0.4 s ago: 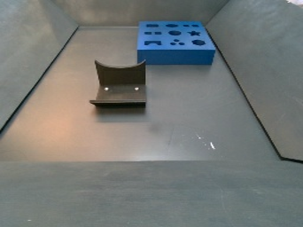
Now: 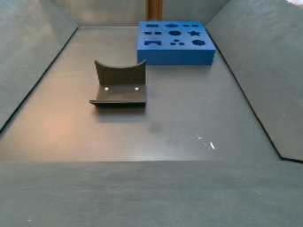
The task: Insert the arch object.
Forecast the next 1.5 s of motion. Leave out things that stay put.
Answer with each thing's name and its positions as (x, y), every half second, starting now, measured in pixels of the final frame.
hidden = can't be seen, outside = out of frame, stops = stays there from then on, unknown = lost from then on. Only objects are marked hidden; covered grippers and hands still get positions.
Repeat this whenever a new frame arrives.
brown arch peg: (154, 10) (155, 18) (154, 22) (153, 22)

